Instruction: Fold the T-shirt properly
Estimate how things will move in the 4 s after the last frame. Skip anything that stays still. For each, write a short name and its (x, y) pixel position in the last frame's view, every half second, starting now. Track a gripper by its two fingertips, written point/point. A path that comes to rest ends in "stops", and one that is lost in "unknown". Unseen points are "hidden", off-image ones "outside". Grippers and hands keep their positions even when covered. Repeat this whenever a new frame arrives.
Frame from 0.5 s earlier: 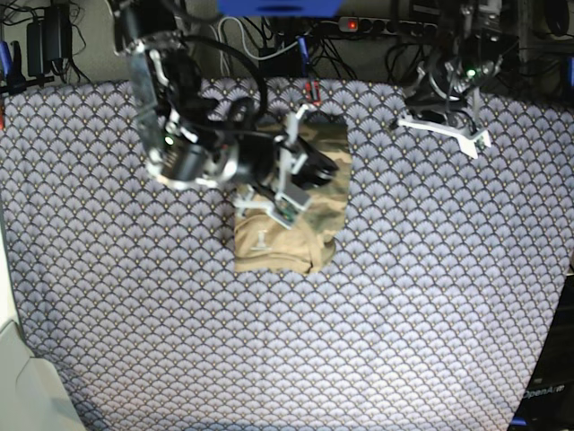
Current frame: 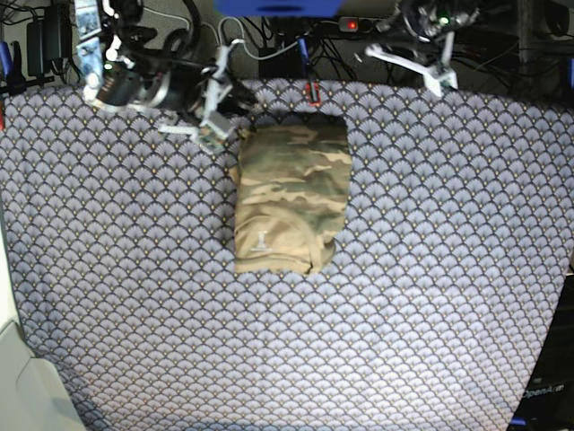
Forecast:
robot's left gripper: (386, 54)/(385, 54) (365, 45)/(365, 45) (374, 0)/(374, 0) outside outside outside (395, 1)/(392, 1) stops
robot's right gripper: (253, 102)/(247, 109) (175, 63)/(168, 68) outside outside (191, 3)/(185, 2) stops

